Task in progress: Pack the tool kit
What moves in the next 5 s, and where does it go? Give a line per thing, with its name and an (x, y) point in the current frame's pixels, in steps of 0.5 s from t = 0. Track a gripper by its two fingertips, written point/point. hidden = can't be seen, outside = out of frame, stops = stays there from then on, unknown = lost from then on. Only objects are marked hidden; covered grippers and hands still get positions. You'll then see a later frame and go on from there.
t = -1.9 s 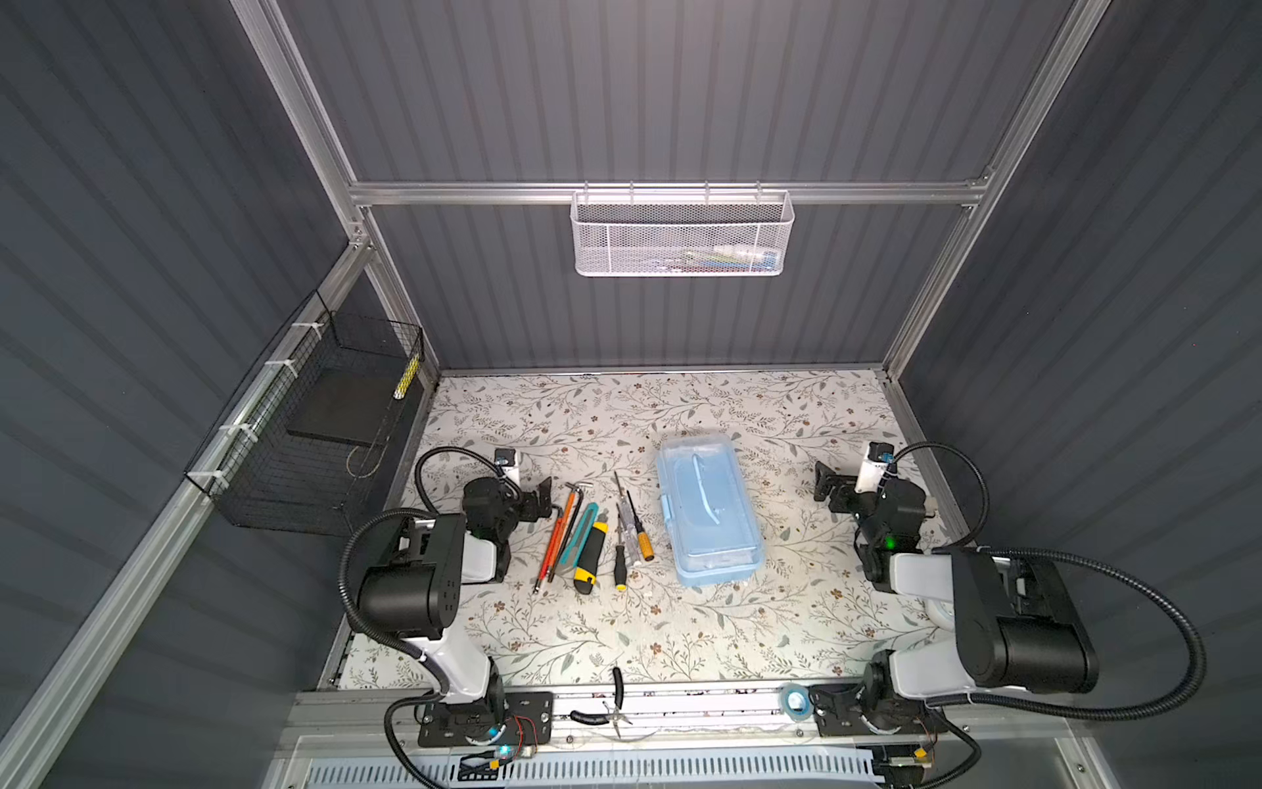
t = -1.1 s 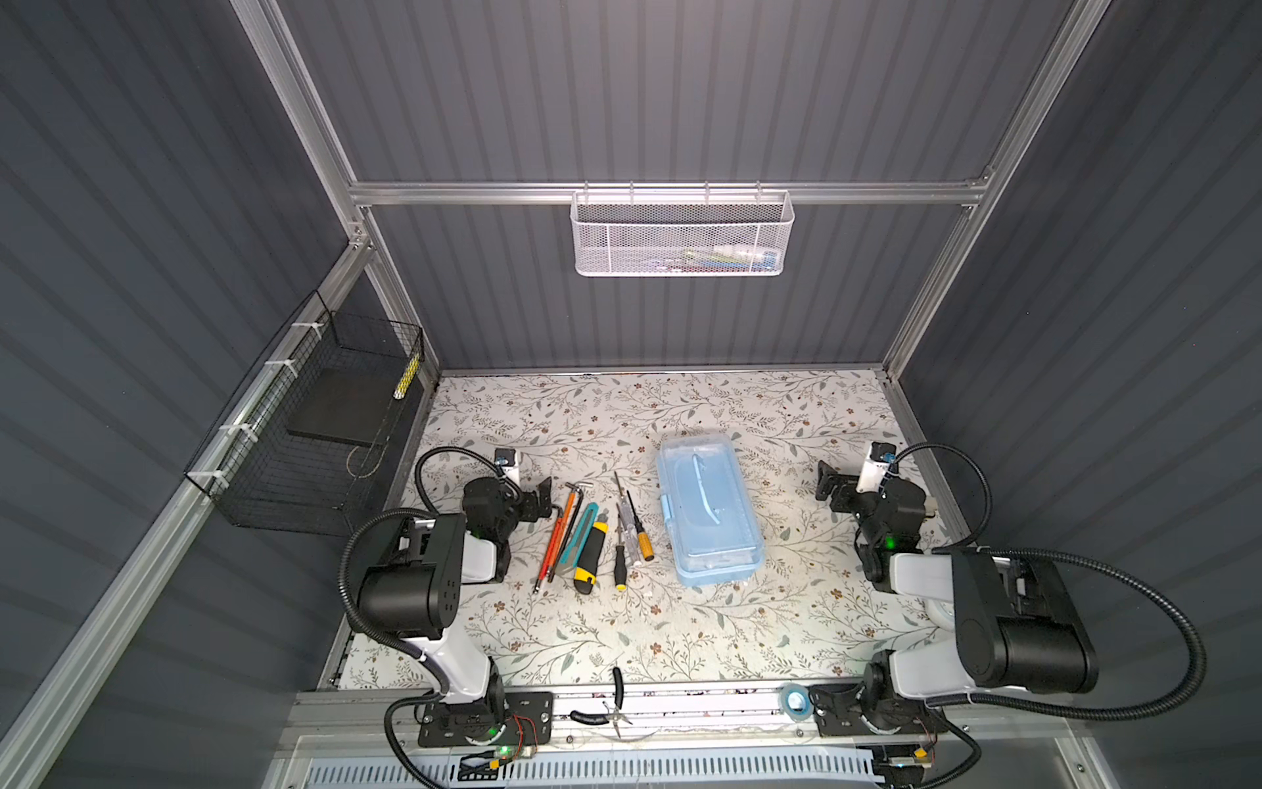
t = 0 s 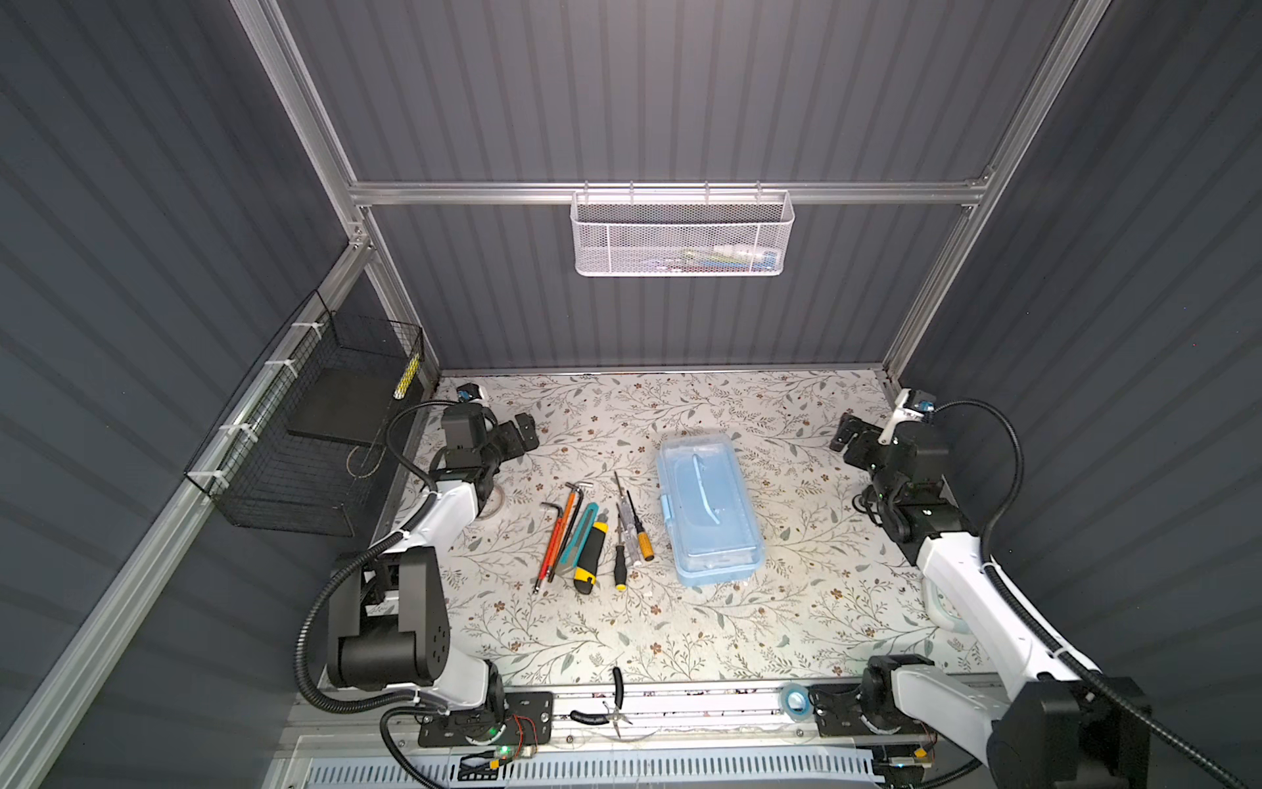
blue toolbox with clear lid: (708, 507) (708, 507) (708, 507) (707, 507) (702, 506) (697, 505) (709, 504) (732, 495) (714, 485) stops
robot's left gripper: (492, 436)/(533, 421) (543, 462)/(584, 449) (559, 473)/(597, 459) (584, 472)/(623, 461) (588, 473)/(627, 463) (599, 480)/(639, 471) (599, 482)/(639, 474) (618, 465)/(654, 456) (639, 461)/(667, 448) (650, 466)/(671, 453) (660, 478)/(679, 464)
robot's right gripper: (842, 416)/(892, 434) (744, 447)/(785, 449) (709, 484)/(734, 486) (690, 494)/(709, 496) (697, 488)/(702, 489) (682, 480)/(691, 482) (689, 482)/(693, 483) (734, 465)/(736, 468) stops

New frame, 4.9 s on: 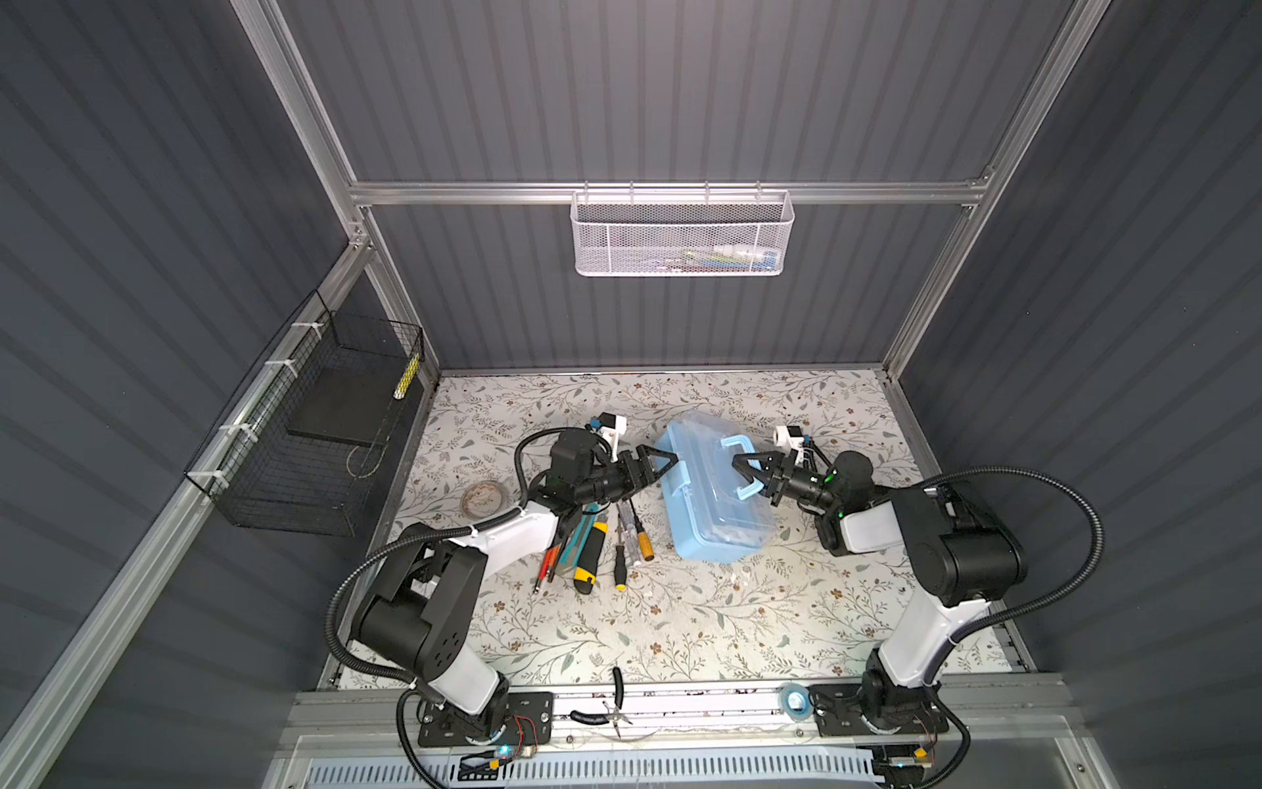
robot's left gripper: (657, 473)/(677, 460) (670, 480)/(684, 467) (681, 470)/(684, 456) (698, 456)/(697, 444) (677, 457)/(679, 441) (624, 440)/(650, 427) (630, 463)/(661, 451) (656, 452)/(686, 443) (676, 438)/(704, 428) (700, 419)/(729, 411) (741, 402)/(769, 395)
robot's right gripper: (733, 460)/(732, 464) (733, 461)/(732, 464) (740, 455)/(739, 458) (734, 463)/(733, 466) (738, 454)/(738, 458) (734, 458)/(736, 461) (721, 472)/(724, 474) (724, 458)/(725, 461) (725, 460)/(726, 469) (742, 447)/(757, 462) (803, 449)/(830, 467)

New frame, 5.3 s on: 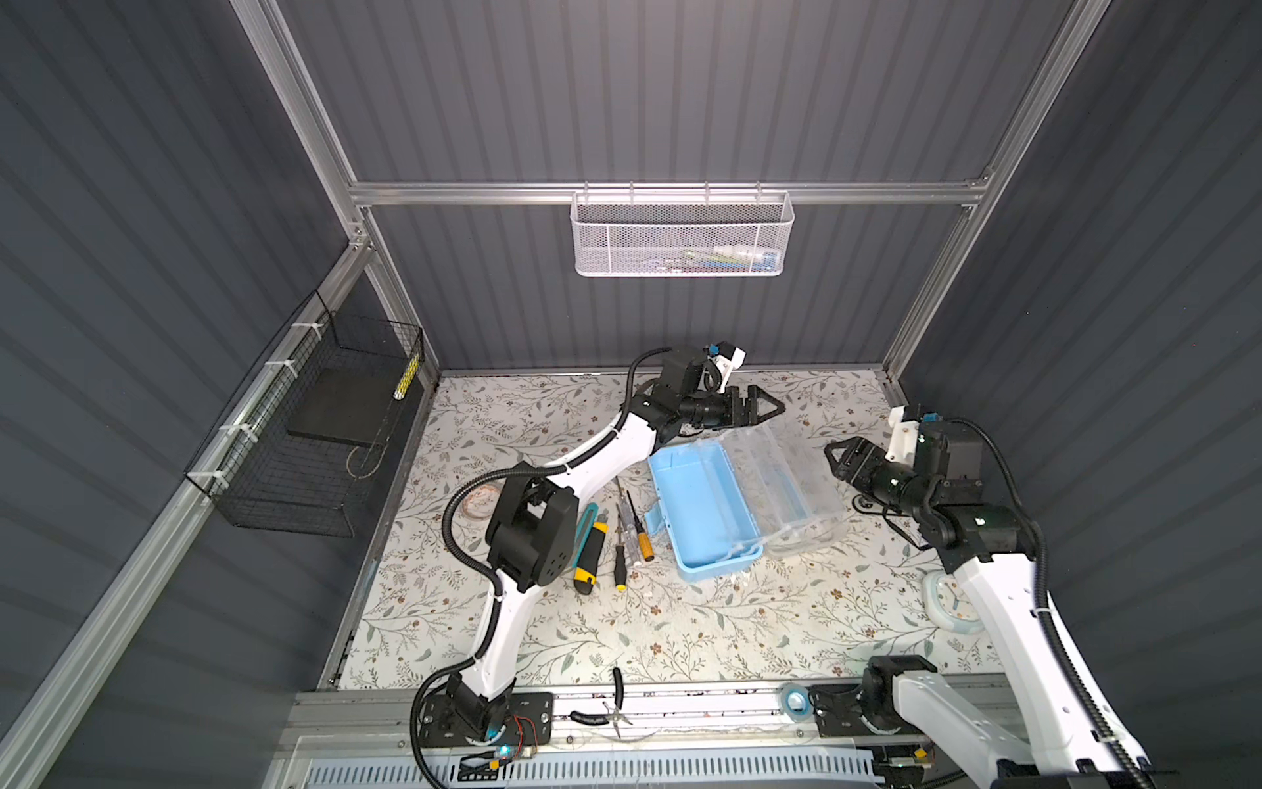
red hex key: hidden (548, 546) (548, 546) (548, 546) (548, 546) (548, 547) (546, 549) (545, 550) (574, 506) (676, 497) (701, 499)
robot's left gripper: (749, 411)/(780, 405) (630, 402)/(666, 390) (564, 484)/(599, 478) (552, 522)/(566, 520) (541, 525)/(555, 523) (544, 529)/(556, 527) (547, 524)/(554, 523) (542, 526)/(547, 525) (560, 468)/(564, 467) (687, 452)/(691, 451) (694, 465)/(698, 463)
robot's right gripper: (827, 448)/(854, 466) (767, 459)/(797, 465) (700, 493)/(731, 491) (678, 503)/(707, 501) (676, 506)/(705, 505) (675, 505)/(704, 504) (674, 504)/(703, 503) (671, 498)/(700, 498) (681, 488)/(709, 491) (722, 467)/(749, 475) (739, 472)/(767, 479)

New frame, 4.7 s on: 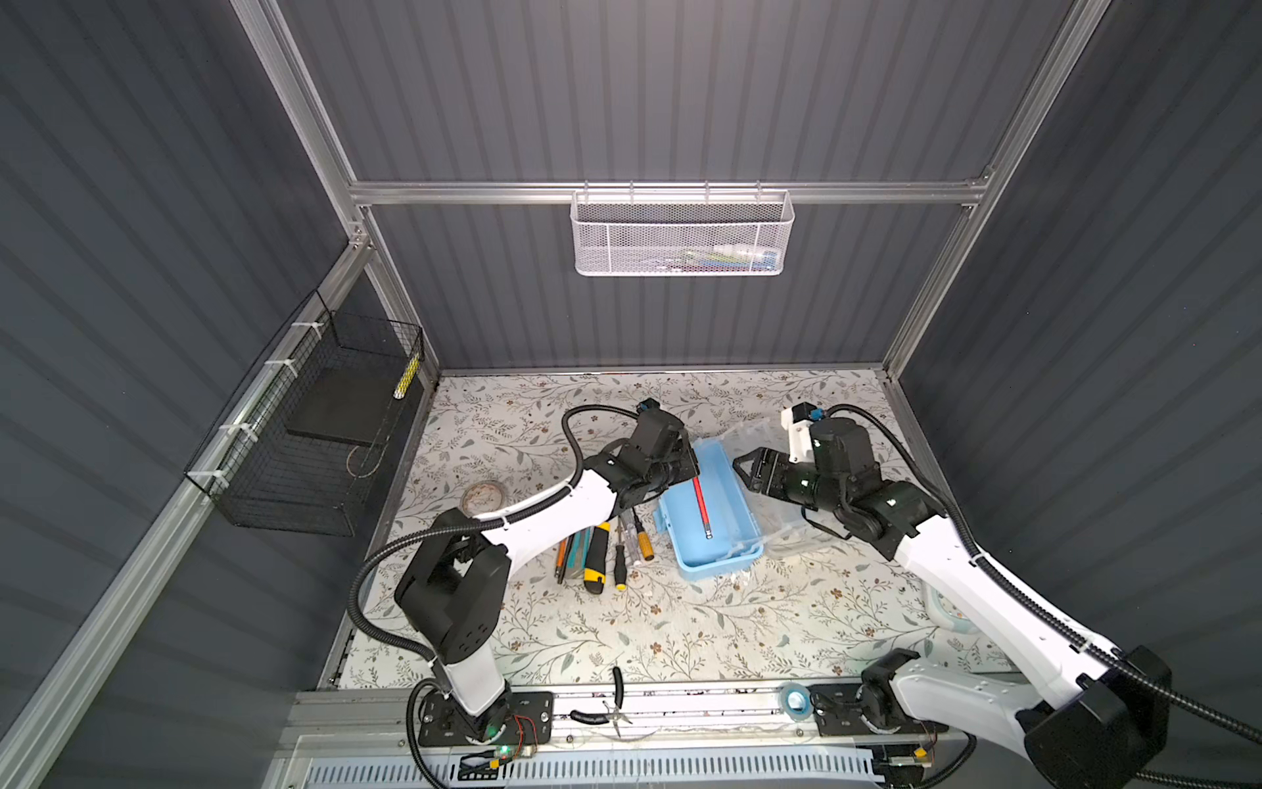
robot's left gripper: (688, 458)/(692, 457) (697, 475)/(701, 473) (695, 472)/(699, 471) (695, 470)/(699, 470) (689, 476)/(705, 474) (642, 444)/(662, 443) (560, 514)/(571, 512) (560, 520)/(569, 518) (558, 524)/(566, 523) (558, 519)/(566, 518) (553, 513)/(557, 512)
robot's right gripper: (734, 464)/(762, 472) (739, 475)/(767, 483) (738, 477)/(767, 485) (739, 480)/(767, 488) (736, 482)/(764, 490) (730, 471)/(756, 477) (702, 491)/(729, 494) stops

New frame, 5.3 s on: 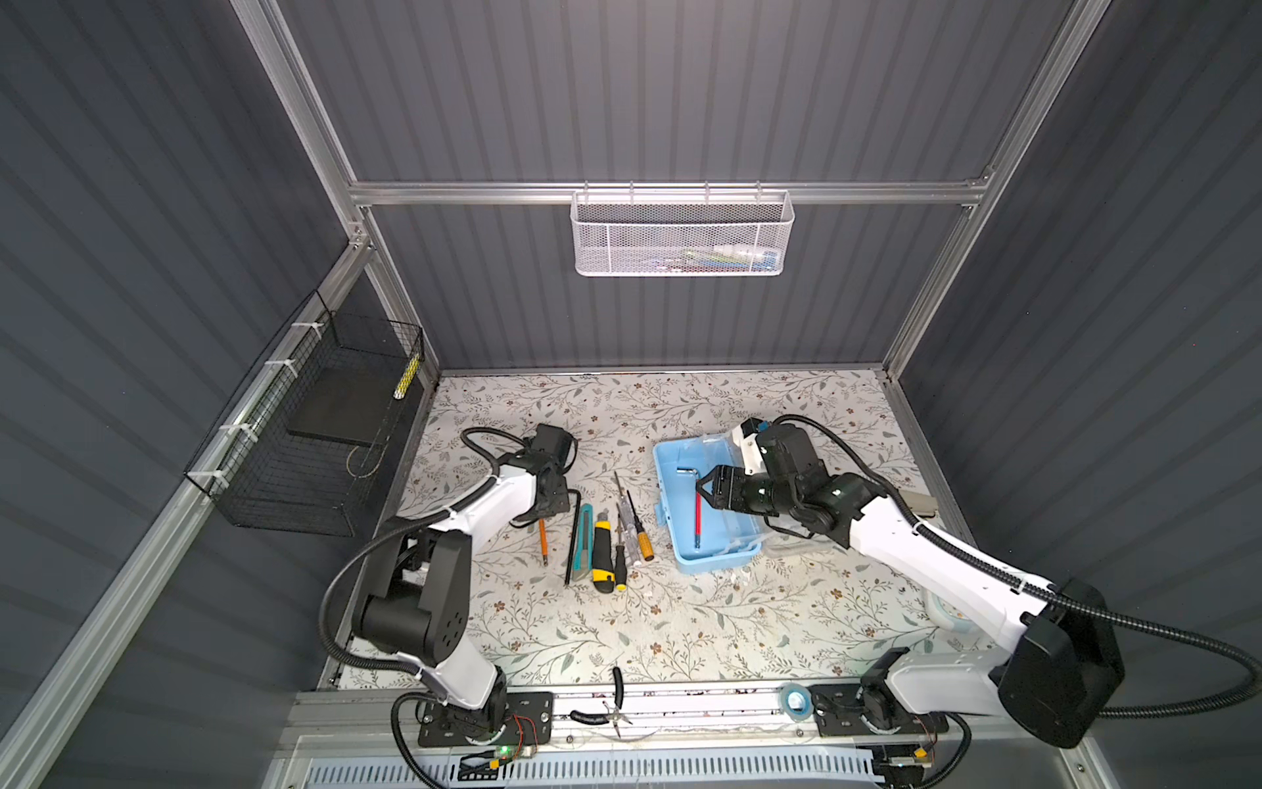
orange hex key: (542, 525) (635, 487) (682, 503) (691, 504) (699, 505) stops
robot's left gripper: (538, 507)/(543, 506) (630, 455)/(634, 454) (680, 478)/(684, 476) (687, 489)/(691, 488) (690, 484)/(702, 480) (671, 447)/(690, 446) (585, 486)/(604, 484) (564, 523)/(578, 521) stops
robot's right gripper: (697, 486)/(725, 491) (711, 473)/(737, 479) (730, 476)/(756, 483) (733, 480)/(761, 488) (734, 477)/(763, 485) (732, 466)/(760, 471) (688, 497)/(719, 494) (680, 501)/(710, 499) stops

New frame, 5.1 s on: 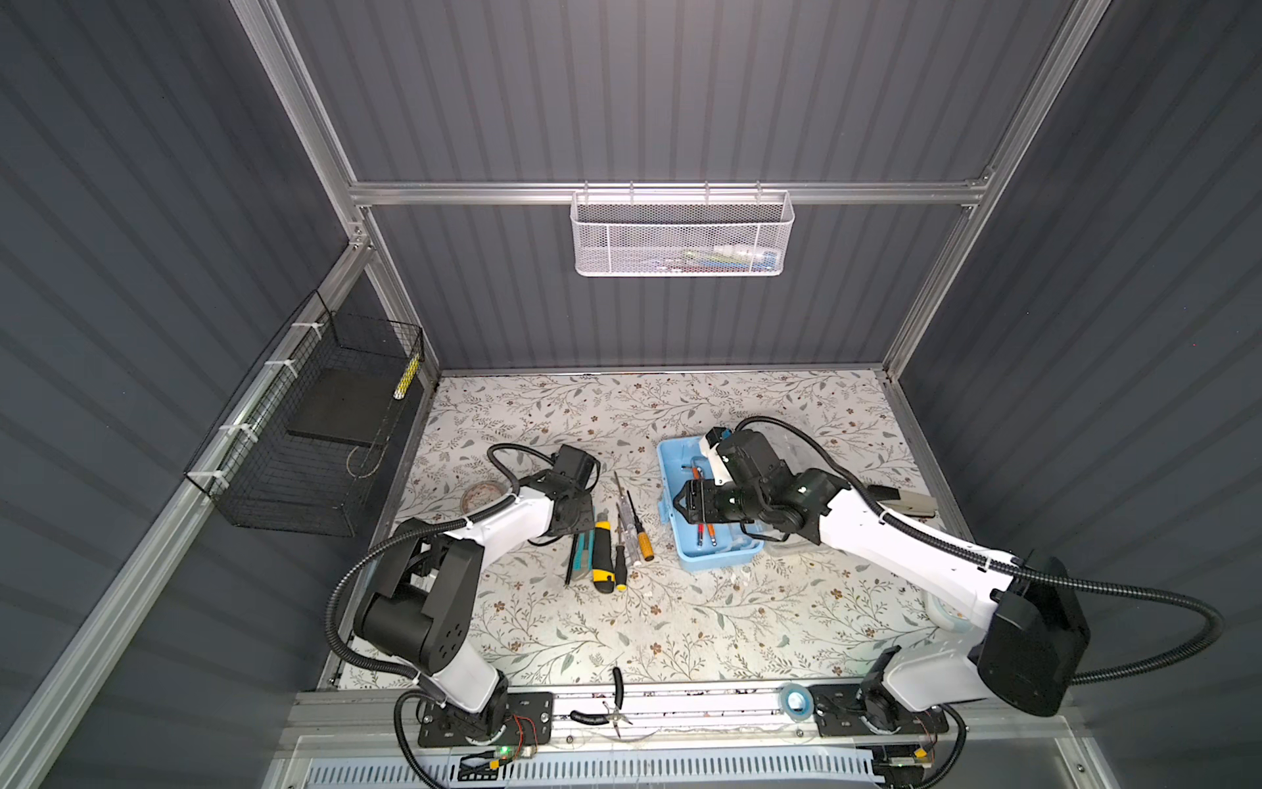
black hex key: (574, 535) (571, 534) (561, 527) (598, 511) (670, 491) (692, 499) (696, 508) (684, 513) stops
robot's left gripper: (566, 521)/(577, 520) (567, 526)/(576, 525) (557, 523)/(560, 523) (575, 469)/(578, 468) (678, 462)/(680, 461) (689, 480)/(692, 479) (697, 482)/(706, 478) (692, 480)/(705, 475) (636, 466)/(656, 465) (574, 516)/(600, 512) (574, 533)/(599, 530)
robot's right gripper: (674, 503)/(705, 502) (672, 506)/(703, 505) (669, 505)/(699, 504) (682, 487)/(710, 491) (709, 476)/(736, 483) (720, 477)/(746, 485) (720, 477)/(747, 485) (721, 476)/(748, 483) (697, 485)/(729, 483) (673, 515)/(705, 511) (669, 521)/(701, 518)

